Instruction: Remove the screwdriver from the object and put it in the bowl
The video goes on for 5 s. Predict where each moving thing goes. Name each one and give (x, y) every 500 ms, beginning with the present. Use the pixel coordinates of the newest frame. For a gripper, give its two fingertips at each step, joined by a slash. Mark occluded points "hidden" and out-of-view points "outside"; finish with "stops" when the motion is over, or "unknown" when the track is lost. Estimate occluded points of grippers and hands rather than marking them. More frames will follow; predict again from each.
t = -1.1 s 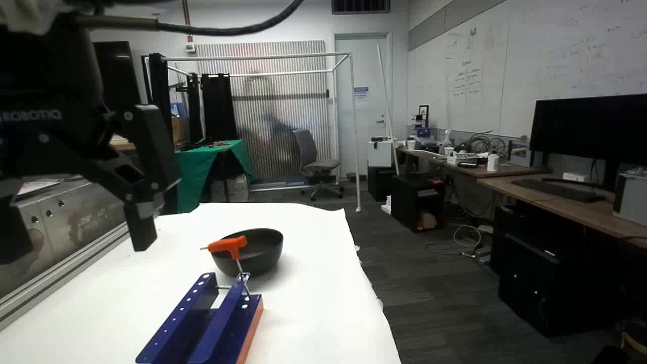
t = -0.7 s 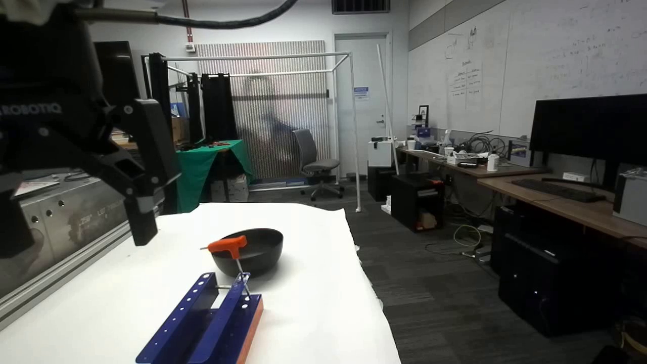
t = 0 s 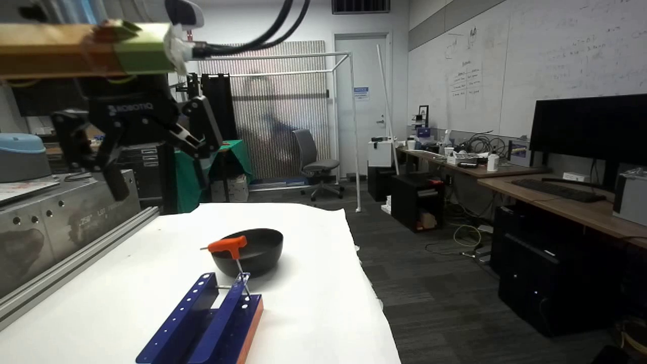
orange T-handle screwdriver: (231, 254) (231, 254) (231, 254) (231, 254) (232, 253) (231, 236) (225, 201) (220, 169) (221, 191) (223, 213) (226, 232)
gripper: (203, 186)/(128, 198) (240, 209)/(191, 218) (247, 227)/(210, 229) (237, 243)/(209, 238) (228, 251)/(213, 246) (244, 250)/(239, 248) (243, 225)/(238, 224) (223, 163)/(216, 165) (229, 192)/(222, 195) (224, 209)/(217, 212) (228, 232)/(222, 235)

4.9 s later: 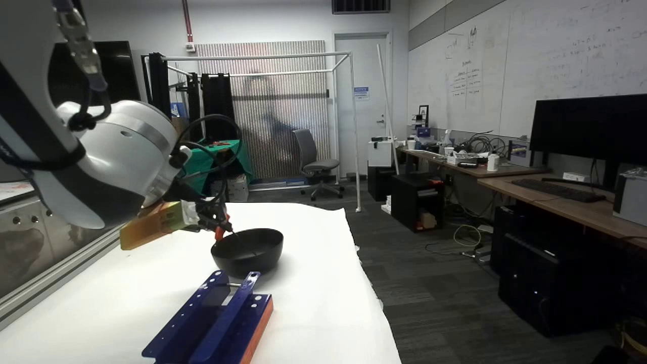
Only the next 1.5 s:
orange T-handle screwdriver: (224, 230) (229, 240) (234, 251) (238, 260)
gripper: (227, 228)/(221, 231) (232, 237)/(220, 242) (236, 240)/(206, 251) (199, 254)/(161, 258)

